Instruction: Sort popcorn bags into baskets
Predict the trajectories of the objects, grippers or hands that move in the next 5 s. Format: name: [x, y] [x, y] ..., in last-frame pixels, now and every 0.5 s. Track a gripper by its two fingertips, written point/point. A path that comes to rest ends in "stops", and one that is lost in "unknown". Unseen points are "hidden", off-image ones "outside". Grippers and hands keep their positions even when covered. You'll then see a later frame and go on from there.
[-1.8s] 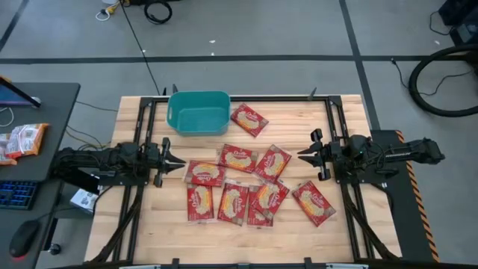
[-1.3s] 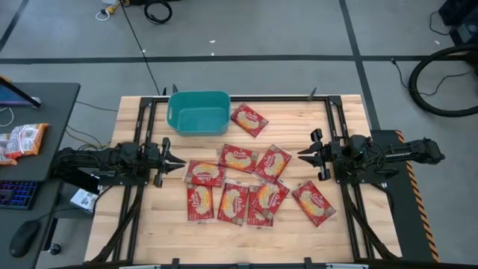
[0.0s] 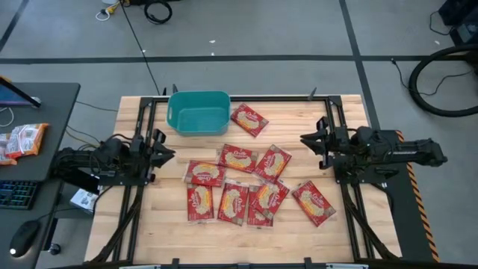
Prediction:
red popcorn bag: [273, 164] [273, 164] [273, 164] [273, 164] [273, 164] [273, 164] [272, 163] [270, 163] [261, 161] [242, 154] [219, 135]
robot's left gripper: [175, 151]/[174, 154] [179, 140]/[179, 143] [183, 132]/[183, 134] [181, 124]/[182, 125] stops
robot's right gripper: [300, 140]/[300, 136] [291, 132]/[291, 129] [267, 128]/[267, 126] [269, 150]/[270, 144] [278, 169]/[274, 161] [284, 173]/[280, 165] [284, 171]/[281, 163] [279, 168]/[277, 162] [272, 165]/[272, 164] [251, 157]/[251, 156] [230, 138]/[230, 137]

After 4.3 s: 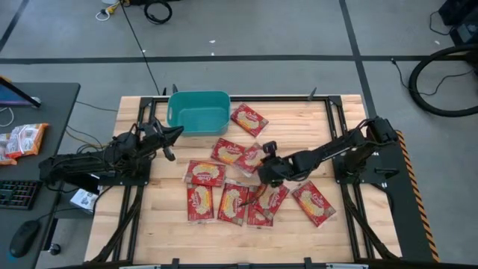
red popcorn bag: [252, 159] [228, 146] [205, 118] [200, 113] [203, 112] [204, 119] stops
robot's left gripper: [184, 127]/[185, 128] [184, 128]/[184, 129] [184, 128]/[184, 129] [187, 141]/[187, 143] stops
robot's right gripper: [261, 160]/[261, 160] [237, 147]/[237, 147] [215, 121]/[215, 120] [210, 116]/[210, 116] [214, 111]/[214, 110] [211, 120]/[213, 112] [223, 103]/[227, 94] [238, 113]/[241, 105] [244, 124]/[246, 117] [242, 129]/[244, 123] [241, 130]/[244, 119]

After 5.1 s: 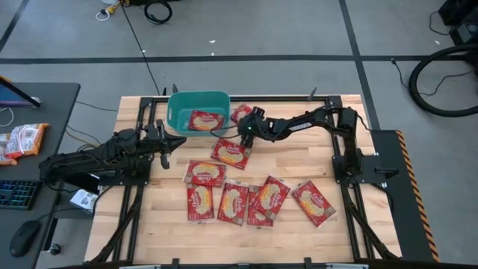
red popcorn bag: [249, 120] [249, 120] [249, 119] [248, 117] [248, 114] [248, 112] [227, 113] [206, 113] [196, 113] [203, 115] [206, 115]
robot's right gripper: [241, 130]/[245, 119] [242, 129]/[246, 119] [246, 130]/[249, 121] [249, 128]/[250, 125] [249, 124]/[249, 123] [252, 110]/[252, 110] [236, 102]/[236, 102] [203, 107]/[203, 107] [196, 102]/[196, 102] [208, 115]/[208, 111] [222, 129]/[222, 123]

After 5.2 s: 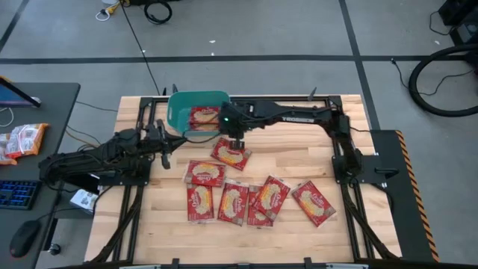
red popcorn bag: [205, 173] [205, 173] [205, 173] [205, 173] [205, 173] [205, 173] [205, 170] [202, 160] [200, 139] [200, 123] [200, 119]
robot's left gripper: [188, 138]/[188, 140] [200, 138]/[200, 139] [211, 164]/[211, 166] [208, 172]/[208, 182] [208, 179]/[208, 189] [207, 176]/[207, 185] [206, 181]/[206, 181] [203, 167]/[203, 167] [200, 135]/[200, 135] [202, 117]/[202, 117] [202, 112]/[203, 116]
robot's right gripper: [230, 133]/[230, 127] [243, 141]/[243, 136] [258, 137]/[259, 132] [258, 139]/[260, 133] [260, 146]/[262, 140] stops

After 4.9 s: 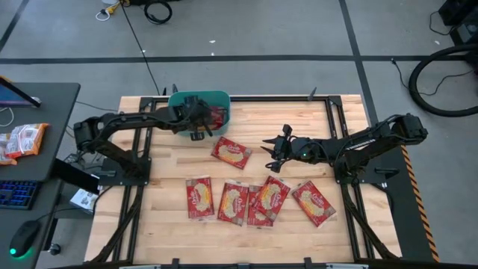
red popcorn bag: [232, 153] [232, 153] [232, 153] [232, 153] [232, 152] [230, 151] [224, 138] [214, 120] [204, 115] stops
robot's left gripper: [202, 115]/[203, 117] [217, 126]/[218, 134] [229, 145]/[228, 153] [233, 162]/[231, 169] [228, 156]/[226, 163] [227, 159]/[227, 160] [222, 152]/[221, 152] [209, 121]/[209, 121] [197, 107]/[197, 107] [195, 112]/[196, 119] [205, 169]/[204, 176]

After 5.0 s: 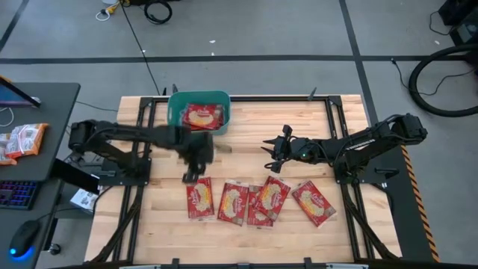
red popcorn bag: [200, 198] [200, 198] [200, 198] [204, 179] [204, 171] [204, 169] [205, 167] [204, 163] [201, 148] [200, 125] [199, 117]
robot's left gripper: [205, 169]/[204, 176] [202, 192]/[197, 199] [200, 192]/[195, 198] [203, 167]/[205, 174] [208, 170]/[206, 177] [208, 173]/[206, 184] [205, 169]/[203, 179] [204, 172]/[203, 174] [198, 152]/[198, 152] [197, 125]/[197, 126] [199, 115]/[199, 119]

